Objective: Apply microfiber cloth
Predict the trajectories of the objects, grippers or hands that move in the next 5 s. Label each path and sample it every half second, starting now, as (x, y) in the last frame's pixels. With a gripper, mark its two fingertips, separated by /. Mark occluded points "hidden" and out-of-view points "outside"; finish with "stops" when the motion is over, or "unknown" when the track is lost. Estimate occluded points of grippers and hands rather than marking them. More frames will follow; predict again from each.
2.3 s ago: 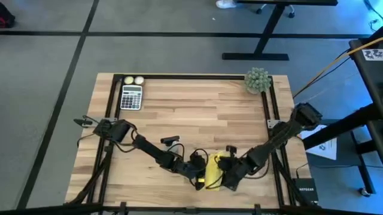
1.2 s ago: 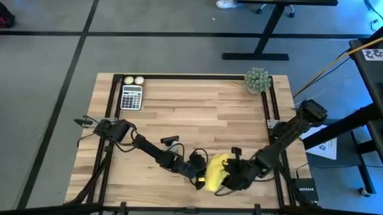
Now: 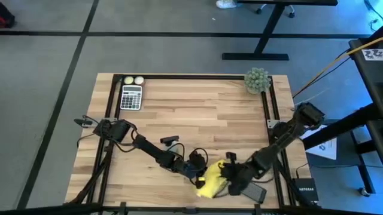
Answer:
yellow microfiber cloth: (212, 179) (220, 183) (227, 186) (233, 189) (230, 187) (226, 185) (223, 183) (219, 181) (223, 185) (219, 187) (234, 185)
black smartphone: (250, 191) hidden hidden hidden hidden hidden hidden hidden hidden hidden (224, 182)
left gripper: (208, 177)/(210, 171) (208, 175)/(210, 171) (209, 174)/(210, 170) (209, 173)/(211, 170) (211, 176)/(213, 173) (213, 180)/(215, 175) stops
right gripper: (218, 171)/(220, 167) (225, 175)/(226, 171) (232, 178)/(233, 175) (237, 181)/(238, 178) (236, 180)/(236, 177) (234, 179)/(235, 176) (230, 179)/(230, 176) (222, 181)/(223, 177) (225, 180)/(226, 176) (223, 182)/(224, 178) (234, 178)/(236, 174)

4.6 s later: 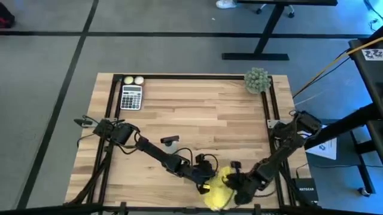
yellow microfiber cloth: (220, 188) (238, 185) (233, 183) (230, 182) (238, 183) (248, 186) (251, 180) (255, 174) (258, 169) stops
left gripper: (214, 180)/(217, 175) (214, 179)/(216, 174) (214, 179)/(216, 174) (214, 179)/(216, 174) (214, 179)/(216, 174) (214, 179)/(216, 174) (214, 183)/(217, 176) (215, 186)/(218, 178) (216, 188)/(219, 178) (218, 186)/(221, 175) (219, 184)/(223, 172)
right gripper: (224, 182)/(225, 179) (237, 177)/(238, 173) (237, 178)/(238, 175) (235, 178)/(235, 175) (240, 178)/(241, 174) (248, 178)/(250, 174) (240, 175)/(242, 168) (232, 173)/(234, 162) (225, 171)/(228, 157) (225, 173)/(227, 162) (224, 175)/(225, 166)

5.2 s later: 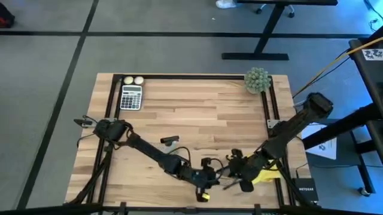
black smartphone: (228, 178) (241, 167) (245, 169) (245, 166) (242, 164) (239, 162) (235, 162) (208, 150) (182, 138) (162, 130) (165, 137)
left gripper: (220, 183)/(224, 170) (226, 180)/(226, 177) (236, 181)/(236, 173) (239, 172)/(238, 164) (241, 171)/(239, 165) (241, 171)/(240, 167) (235, 171)/(234, 167) (208, 159)/(206, 155) (180, 146)/(178, 143) (159, 138)/(156, 134) (163, 144)/(159, 141)
right gripper: (224, 176)/(225, 168) (237, 171)/(237, 165) (239, 166)/(238, 162) (239, 163)/(238, 159) (235, 161)/(234, 157) (235, 160)/(234, 155) (237, 164)/(237, 158) (221, 161)/(222, 153) (205, 158)/(207, 148) (192, 154)/(194, 143) (187, 147)/(189, 136)

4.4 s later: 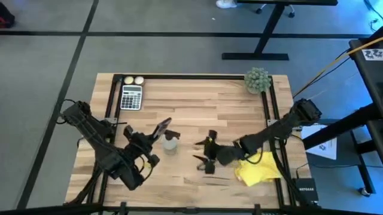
black smartphone: (161, 129) (164, 136) (167, 143) (177, 157) (182, 153) (183, 162) (183, 162) (183, 163) (184, 163) (187, 163) (188, 164)
spray bottle with black nozzle: (171, 142) (174, 145) (178, 147) (193, 161) (193, 161) (194, 169) (194, 170) (194, 172) (197, 172) (201, 173) (202, 173)
left gripper: (159, 137)/(155, 133) (162, 143)/(159, 139) (166, 149)/(162, 146) (174, 163)/(171, 159) (179, 160)/(177, 156) (180, 168)/(177, 164) (181, 169)/(178, 165) (181, 169)/(179, 165) (183, 169)/(181, 165) (185, 169)/(183, 165) (187, 170)/(184, 166)
right gripper: (193, 155)/(194, 144) (188, 148)/(190, 137) (183, 141)/(186, 130) (198, 139)/(200, 119) (201, 163)/(202, 152) (196, 161)/(202, 154) (201, 172)/(204, 163) (207, 182)/(206, 171) (209, 183)/(208, 172) (210, 181)/(210, 170) (212, 178)/(213, 167)

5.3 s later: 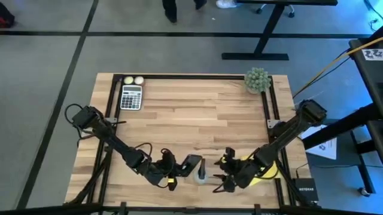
black smartphone: (189, 165) (185, 156) (185, 152) (187, 147) (190, 145) (193, 145) (200, 149) (200, 149) (200, 149) (189, 143) (180, 149)
left gripper: (187, 171)/(185, 167) (184, 163)/(182, 159) (184, 158)/(182, 154) (185, 153)/(184, 149) (188, 151)/(187, 147) (192, 151)/(190, 147) (198, 155)/(197, 150) (198, 155)/(197, 150) (199, 155)/(197, 150) (188, 149)/(186, 145) (179, 155)/(177, 151)
right gripper: (213, 175)/(214, 164) (217, 180)/(217, 167) (216, 179)/(217, 161) (210, 180)/(213, 161) (204, 181)/(207, 161) (198, 180)/(201, 159) (198, 180)/(201, 159) (199, 179)/(202, 161) (200, 178)/(203, 162) (216, 178)/(214, 160) (230, 174)/(229, 162)

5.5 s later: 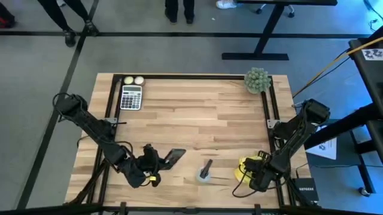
yellow microfiber cloth: (254, 170) (239, 180) (217, 139) (203, 129) (192, 123) (195, 129) (197, 135) (197, 139) (199, 132) (204, 127) (193, 131)
black smartphone: (172, 159) (175, 152) (184, 134) (188, 124) (191, 116) (191, 118) (190, 120) (190, 121) (190, 124) (190, 127) (191, 124)
left gripper: (171, 165)/(169, 161) (175, 159)/(173, 155) (184, 142)/(183, 137) (187, 132)/(186, 128) (189, 125)/(188, 121) (189, 127)/(188, 123) (189, 129)/(188, 125) (189, 131)/(188, 127) stops
right gripper: (243, 168)/(244, 165) (245, 176)/(245, 172) (227, 146)/(226, 140) (209, 134)/(210, 129) (196, 125)/(197, 122) (198, 132)/(200, 128) (201, 138)/(203, 135) (200, 141)/(202, 138) (198, 132)/(200, 128) (203, 126)/(206, 122) (194, 131)/(197, 128)

